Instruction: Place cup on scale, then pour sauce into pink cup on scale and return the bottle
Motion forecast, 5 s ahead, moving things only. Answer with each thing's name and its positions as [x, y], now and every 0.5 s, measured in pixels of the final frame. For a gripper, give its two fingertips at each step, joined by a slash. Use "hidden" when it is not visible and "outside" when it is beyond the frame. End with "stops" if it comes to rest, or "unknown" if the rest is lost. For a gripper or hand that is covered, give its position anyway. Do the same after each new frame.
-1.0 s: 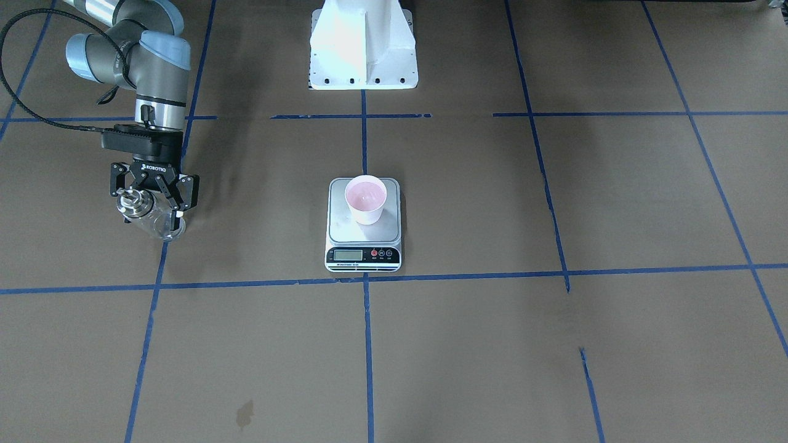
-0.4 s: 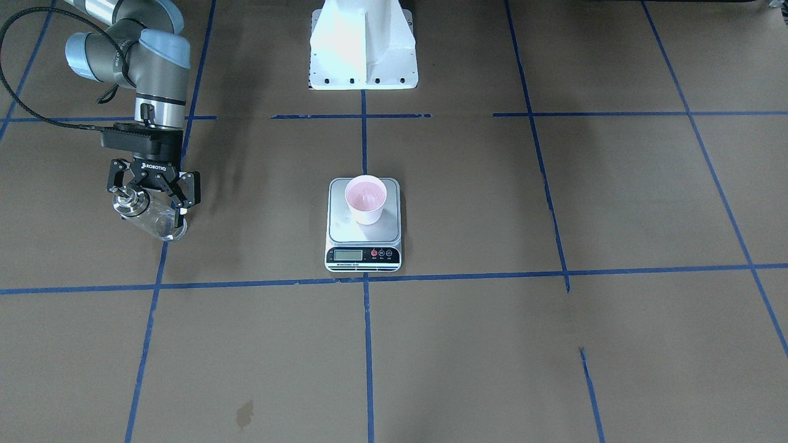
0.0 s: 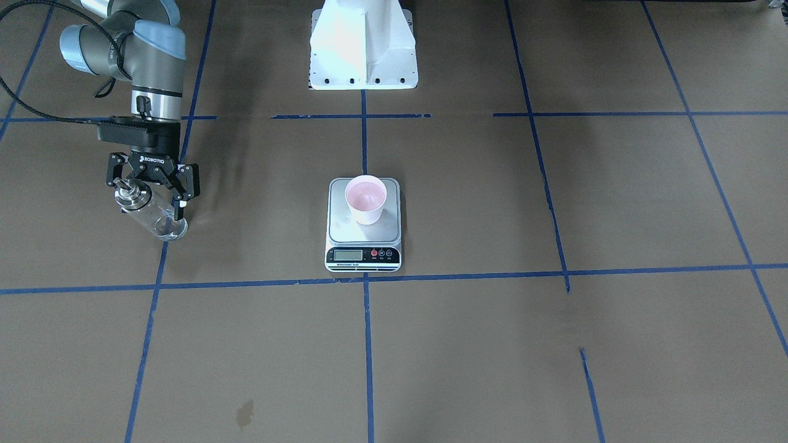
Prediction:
robot's right gripper: [174, 215]/[126, 208] [171, 195]/[124, 189] [161, 160]/[112, 155] [141, 103]/[85, 93] [102, 108]/[37, 99] [11, 159]/outside outside outside outside outside outside

